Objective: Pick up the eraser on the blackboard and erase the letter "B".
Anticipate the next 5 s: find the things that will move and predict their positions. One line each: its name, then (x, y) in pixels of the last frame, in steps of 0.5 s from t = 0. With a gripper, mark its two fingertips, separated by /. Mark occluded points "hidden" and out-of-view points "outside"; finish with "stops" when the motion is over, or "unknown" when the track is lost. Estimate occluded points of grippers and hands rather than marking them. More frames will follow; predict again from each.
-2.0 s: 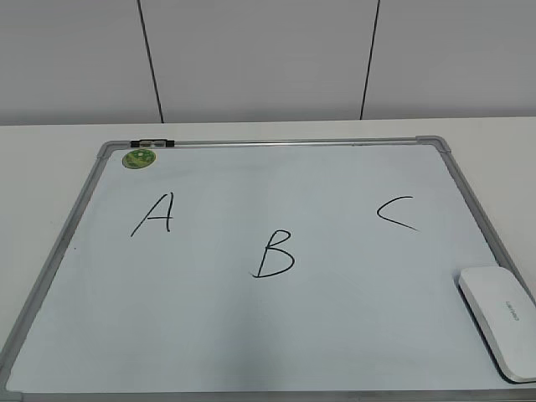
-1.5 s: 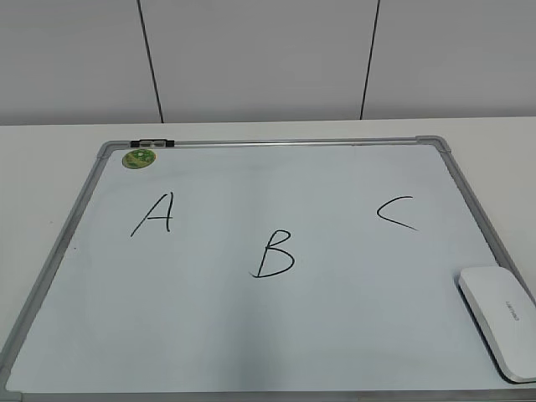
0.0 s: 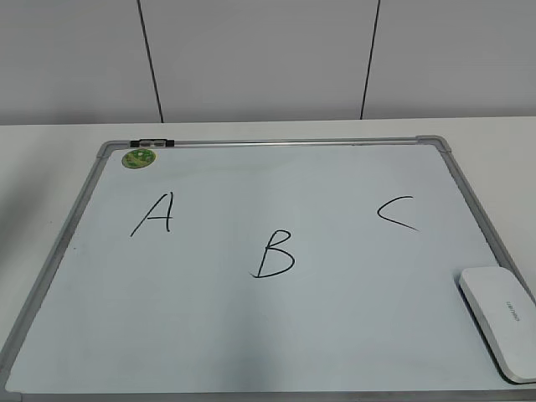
robot's left gripper: outside (13, 145)/(35, 145) (54, 188)/(73, 188) (73, 204)/(91, 205) (71, 218)/(88, 217) (75, 221)/(93, 220) (77, 223)/(93, 222) (87, 222)/(88, 222) stops
robot's right gripper: outside outside outside outside outside outside outside outside outside outside (514, 321)/outside

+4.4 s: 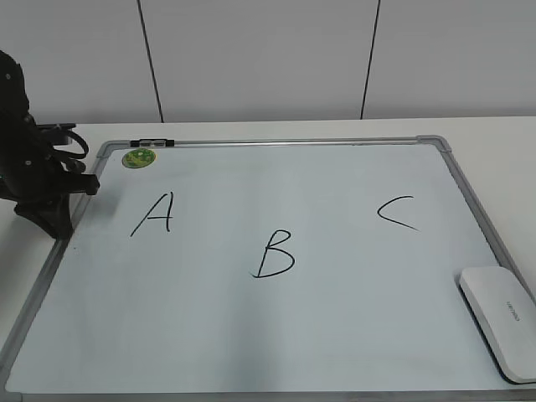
white board eraser: (505, 322) (505, 322) (505, 322) (505, 322) (505, 322) (505, 322) (500, 320) (440, 287) (380, 255) (343, 238) (319, 244)
robot's right gripper: outside (519, 322)/outside (489, 314)/outside (479, 319)/(534, 311) (476, 317)/(529, 310) (480, 320)/(524, 313) (479, 318)/(522, 313) (436, 248)/(476, 245) (344, 234)/(378, 222) (315, 233)/(347, 220) (296, 241)/(328, 225)

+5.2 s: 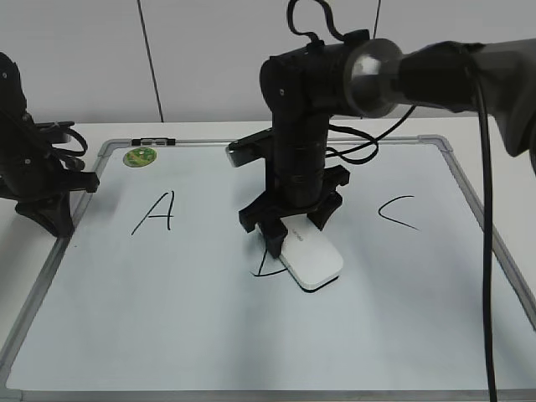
white board eraser: (304, 252) (273, 273) (313, 248) (361, 228) (438, 223) (477, 223) (490, 226) (499, 232) (493, 246) (488, 249) (487, 250)
robot's right gripper: (276, 252)/(308, 234) (243, 274)/(276, 251) (288, 244)/(321, 227) (321, 222)/(355, 208) (394, 185)/(434, 175) (469, 214)/(512, 214) (477, 215)/(520, 213) (472, 232)/(514, 231) (463, 241)/(503, 241) (459, 244)/(501, 243) (457, 237)/(507, 237)

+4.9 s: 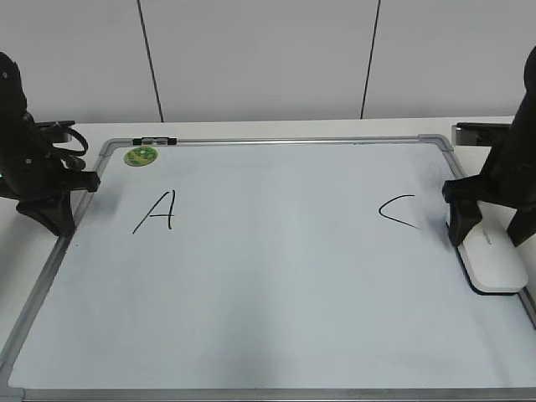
robot's left gripper: (93, 220)/(94, 220) (72, 220)/(109, 217) (57, 206)/(98, 204) (41, 172)/(79, 172) outside/(19, 191) outside outside outside stops
robot's right gripper: (457, 243)/(506, 242) (459, 212)/(510, 211) (468, 213)/(511, 212) (486, 203)/(529, 204) (518, 221)/outside outside outside outside outside outside outside

